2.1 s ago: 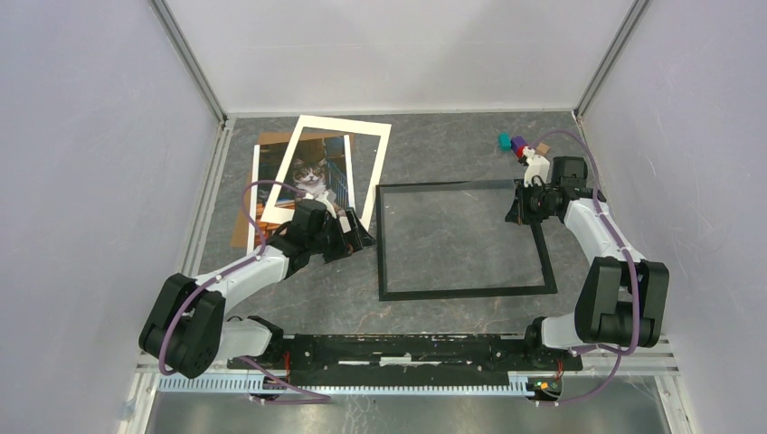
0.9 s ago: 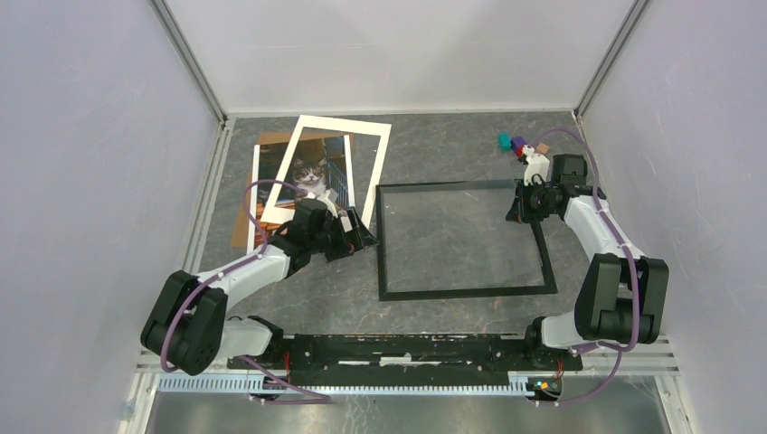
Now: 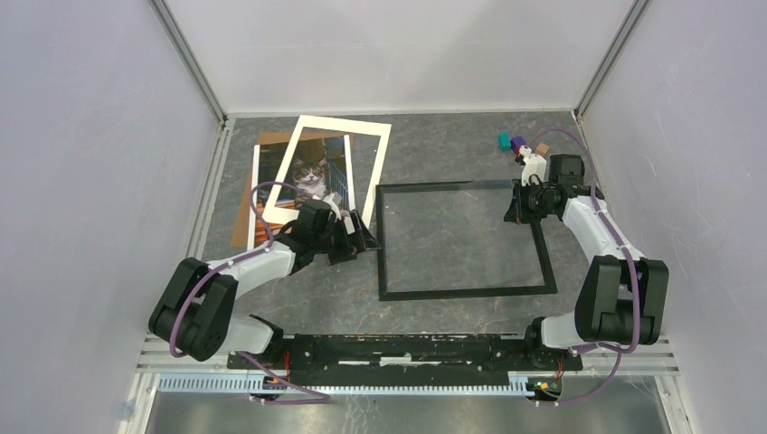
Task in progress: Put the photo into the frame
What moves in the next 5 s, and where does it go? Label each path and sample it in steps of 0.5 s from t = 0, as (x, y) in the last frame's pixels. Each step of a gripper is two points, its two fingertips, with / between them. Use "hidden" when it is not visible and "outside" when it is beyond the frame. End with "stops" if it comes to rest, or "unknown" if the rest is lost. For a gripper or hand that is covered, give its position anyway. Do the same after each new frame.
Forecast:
robot's right gripper: (505, 218)/(505, 218) (507, 220)/(510, 220) (507, 226)/(507, 226) (503, 232)/(503, 232) (503, 233)/(508, 233) (503, 234)/(511, 234) (501, 231)/(508, 231) (498, 237)/(513, 235) (506, 203)/(537, 199) (412, 184)/(434, 177) (405, 184)/(423, 180)

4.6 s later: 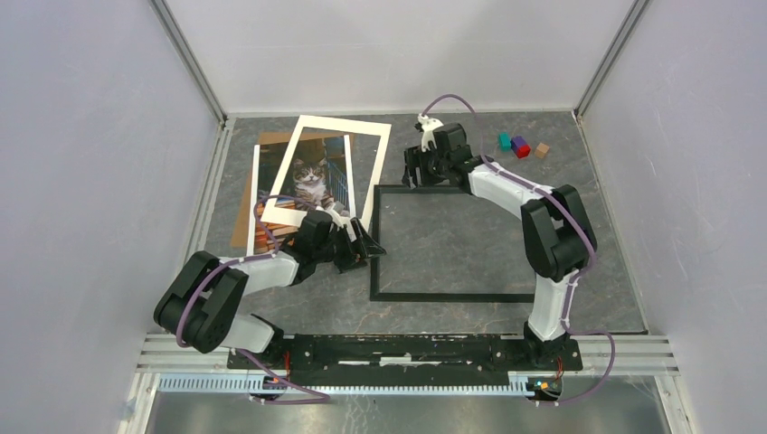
black picture frame with clear pane: (455, 242) (455, 242) (456, 243) (457, 244) (459, 244) (462, 252) stops
robot's left gripper: (367, 262)/(385, 251) (370, 261)/(387, 251) (370, 261)/(387, 251) (371, 262)/(387, 251) (376, 261)/(390, 249) (377, 259)/(390, 248) (377, 255)/(388, 246) stops
robot's right gripper: (405, 180)/(425, 174) (405, 186)/(422, 182) (406, 189)/(421, 185) (403, 188)/(418, 185) (403, 192)/(416, 189) (401, 198)/(414, 195) (404, 210)/(415, 206) (399, 199)/(409, 189) (401, 206)/(408, 197) (405, 207)/(409, 201) (405, 210)/(410, 203)

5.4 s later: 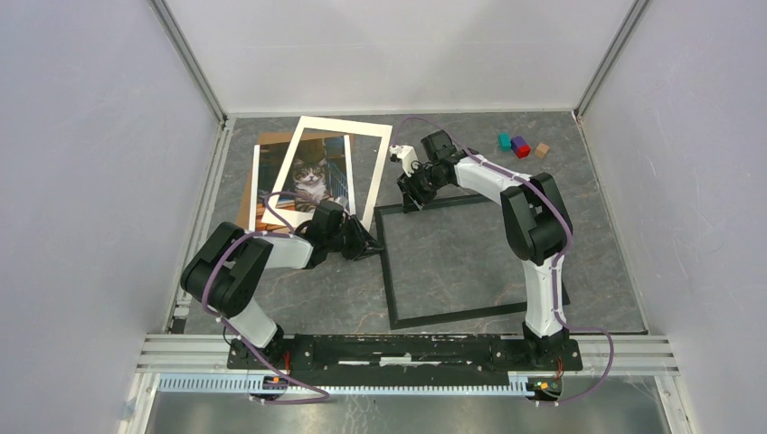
robot's right gripper: (404, 211)/(409, 204) (402, 211)/(407, 205) (403, 210)/(408, 206) (402, 211)/(406, 206) (403, 211)/(407, 207) (404, 214)/(408, 209) (402, 215)/(410, 208) (404, 221)/(416, 210) (410, 217)/(423, 207) (409, 227)/(420, 218) (435, 205)/(456, 196)

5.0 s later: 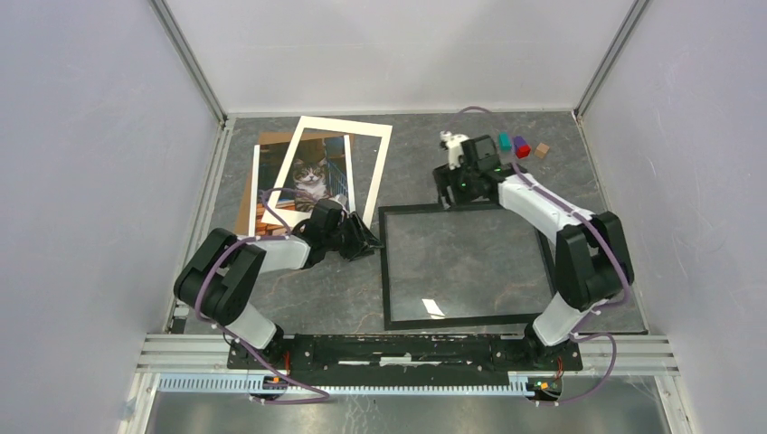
black picture frame with clear pane: (466, 263) (466, 264) (465, 265) (465, 267) (464, 267) (464, 258) (464, 249) (465, 243) stops
robot's left gripper: (372, 250)/(382, 243) (371, 253)/(384, 244) (375, 253)/(388, 245) (375, 252)/(390, 244) (377, 245)/(384, 241) (385, 217)/(390, 215) (359, 223)/(381, 217) (373, 260)/(392, 253) (375, 261)/(390, 255) (377, 259)/(395, 255) (379, 256)/(392, 253)
robot's right gripper: (441, 201)/(462, 193) (456, 201)/(476, 198) (455, 207)/(474, 203) (452, 212)/(471, 208) (453, 209)/(471, 202) (458, 210)/(478, 204) (459, 206)/(480, 199) (446, 219)/(466, 214) (447, 223)/(466, 218) (425, 239)/(440, 232) (427, 242)/(439, 237)

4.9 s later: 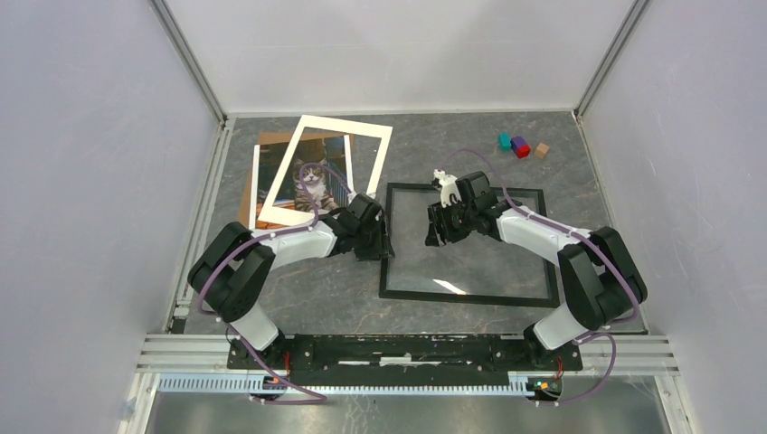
black picture frame with clear pane: (467, 243) (467, 243) (467, 243) (467, 243) (467, 243) (467, 243) (467, 243) (468, 243) (468, 239) (464, 230) (461, 228)
robot's left gripper: (379, 257)/(393, 254) (372, 256)/(391, 255) (374, 252)/(401, 252) (368, 245)/(396, 247) (350, 272)/(370, 258) (354, 268)/(372, 253) (354, 268)/(373, 254) (357, 268)/(375, 254) (358, 258)/(369, 243) (369, 263)/(382, 248) (393, 242)/(399, 232)
robot's right gripper: (427, 242)/(438, 237) (434, 242)/(452, 234) (507, 225)/(539, 226) (456, 254)/(477, 242) (431, 297)/(432, 283) (429, 301)/(429, 290) (429, 301)/(429, 291) (428, 295)/(428, 295) (423, 284)/(423, 284) (411, 265)/(411, 265) (408, 262)/(408, 262)

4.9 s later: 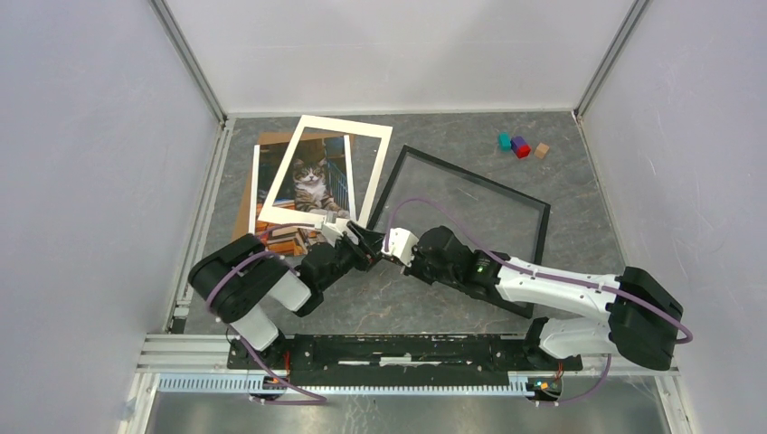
black picture frame with clear pane: (461, 228) (461, 226) (460, 224) (456, 221) (449, 217) (448, 216) (446, 216) (445, 208) (444, 212) (442, 220) (443, 222)
robot's left gripper: (390, 246)/(397, 234) (399, 234)/(402, 227) (399, 234)/(400, 228) (388, 229)/(389, 223) (376, 219)/(375, 212) (376, 221)/(375, 213) (375, 219)/(374, 211) (376, 217)/(374, 208) (393, 229)/(392, 211) (382, 244)/(385, 222) (349, 259)/(362, 237)
robot's right gripper: (408, 262)/(408, 262) (408, 256)/(408, 256) (409, 272)/(426, 241) (443, 269)/(463, 239) (499, 226)/(534, 227) (503, 240)/(517, 253) (509, 236)/(514, 248) (512, 238)/(513, 241) (515, 239)/(515, 242) (509, 248)/(509, 251) (512, 245)/(513, 248)

